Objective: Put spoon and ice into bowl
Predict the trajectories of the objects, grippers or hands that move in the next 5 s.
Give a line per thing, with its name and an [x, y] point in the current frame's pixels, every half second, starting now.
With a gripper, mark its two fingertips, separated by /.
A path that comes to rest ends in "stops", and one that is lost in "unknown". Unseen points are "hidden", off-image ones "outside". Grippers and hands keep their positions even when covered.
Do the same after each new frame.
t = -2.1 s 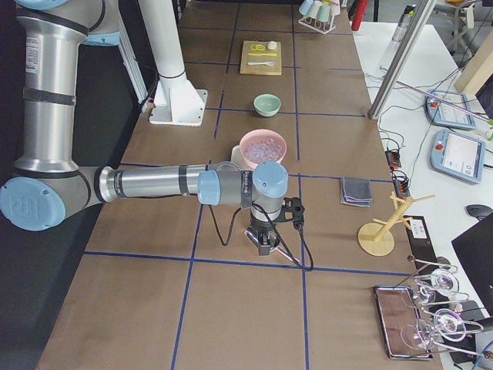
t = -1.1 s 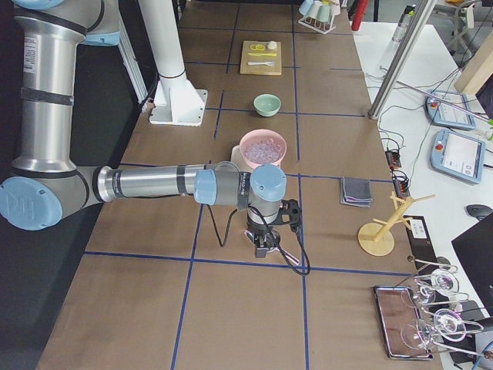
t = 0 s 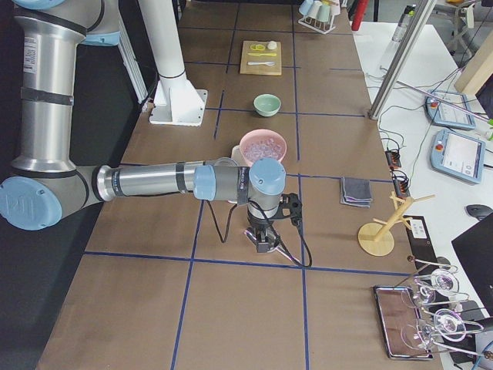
white plastic spoon: [261, 63] [261, 63] [261, 63] [261, 63] [261, 63] [261, 63] [262, 64] [263, 68] [263, 78] [262, 87] [261, 94]
robot's left gripper: outside [269, 5]/[269, 12] [264, 33]/[264, 41] [264, 55]/[263, 64] [260, 61]/[259, 70] [259, 64]/[258, 70] [258, 67]/[258, 68] [259, 67]/[259, 68] [261, 82]/[261, 83] [258, 95]/[258, 96] [259, 100]/[259, 102]

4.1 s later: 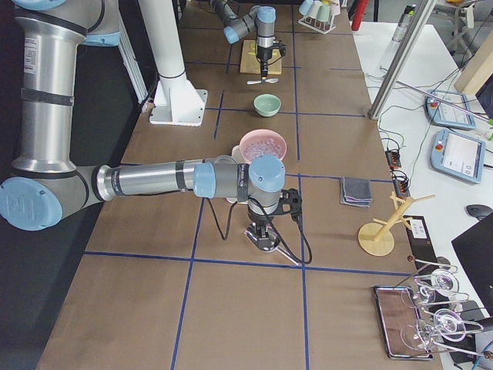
white plastic spoon: [263, 82] [262, 88] [261, 95] [260, 102] hidden hidden hidden hidden hidden hidden hidden
clear ice cube: [257, 155] hidden hidden hidden hidden hidden [257, 155] [257, 155] [257, 155] [257, 155] [257, 137]
robot's left gripper: [260, 85]/[260, 86] [258, 96]/[259, 98] [259, 101]/[259, 103] [258, 98]/[259, 104] [263, 87]/[265, 94] [267, 68]/[268, 74] [267, 56]/[269, 62] stops
robot's right gripper: [257, 216]/[260, 242] [257, 215]/[260, 241] [257, 212]/[260, 238] [259, 199]/[260, 225] [266, 161]/[264, 182] [266, 138]/[263, 156] [260, 138]/[255, 154] [259, 142]/[254, 156] [260, 145]/[256, 158] [259, 152]/[257, 157] [260, 138]/[259, 143]

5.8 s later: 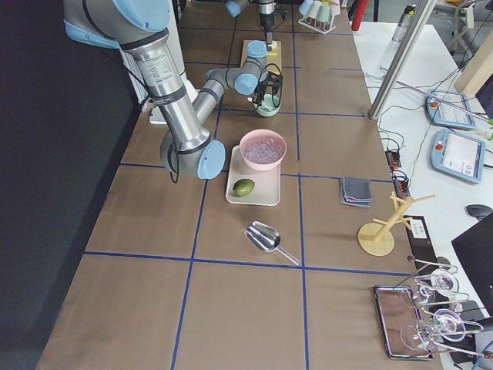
robot's left gripper: [265, 48]/[267, 55] [265, 48]/[267, 54] [266, 47]/[268, 54] [267, 37]/[267, 45] [272, 16]/[268, 25] outside/[270, 5] outside/[269, 2] stops
robot's right gripper: [261, 102]/[259, 106] [266, 99]/[264, 103] [267, 97]/[264, 105] [276, 104]/[269, 119] [277, 145]/[274, 164] [268, 188]/[269, 210] [256, 216]/[259, 240] [251, 228]/[254, 253] [250, 232]/[255, 258] stops

